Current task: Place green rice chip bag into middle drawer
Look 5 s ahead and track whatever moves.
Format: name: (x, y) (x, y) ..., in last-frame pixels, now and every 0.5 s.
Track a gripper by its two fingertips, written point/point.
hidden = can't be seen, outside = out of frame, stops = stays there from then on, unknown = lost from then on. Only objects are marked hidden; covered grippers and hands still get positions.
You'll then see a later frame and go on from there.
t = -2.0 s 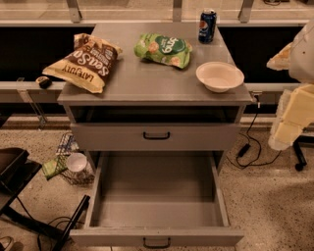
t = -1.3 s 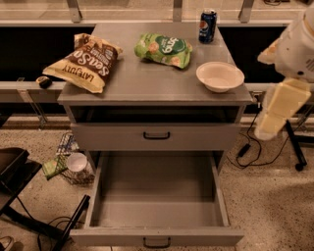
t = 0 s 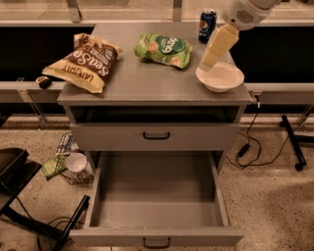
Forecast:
green rice chip bag: (163, 51) (163, 51) (163, 51) (163, 51) (163, 51) (163, 51) (162, 51) (162, 50) (166, 45) (172, 37) (191, 35)
robot gripper: (204, 68)/(219, 15) (185, 66)/(203, 11) (167, 61)/(185, 11) (152, 57)/(170, 15) (144, 58)/(162, 23) (142, 61)/(156, 35) (144, 57)/(153, 38) (144, 55)/(152, 40) (148, 49)/(154, 37) (153, 42)/(158, 31) (165, 40)/(171, 28)

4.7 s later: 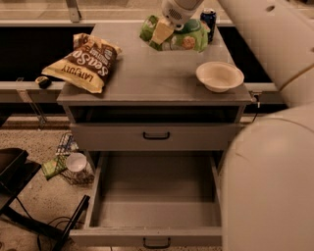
green rice chip bag: (175, 34) (199, 35) (224, 36) (243, 86) (243, 139) (224, 161) (213, 165) (206, 166) (198, 173) (181, 181) (164, 189)
robot gripper: (155, 40)/(159, 29) (171, 40)/(176, 28) (186, 40)/(193, 26) (201, 80)/(210, 66) (213, 129)/(221, 118) (204, 151)/(213, 140) (199, 156)/(207, 147) (194, 157)/(201, 149) (184, 165)/(191, 156) (167, 173)/(174, 165) (151, 181)/(156, 174)

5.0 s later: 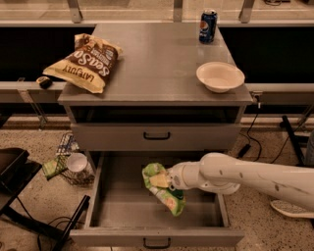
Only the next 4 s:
green rice chip bag: (164, 189) (163, 189) (158, 192) (151, 195) stops
robot gripper: (151, 181)/(156, 174) (150, 181)/(156, 174) (148, 182)/(156, 172) (143, 187)/(157, 169) (141, 189)/(160, 167) (145, 189)/(166, 166) (155, 196)/(181, 161) (169, 200)/(196, 152) (187, 195)/(210, 136)

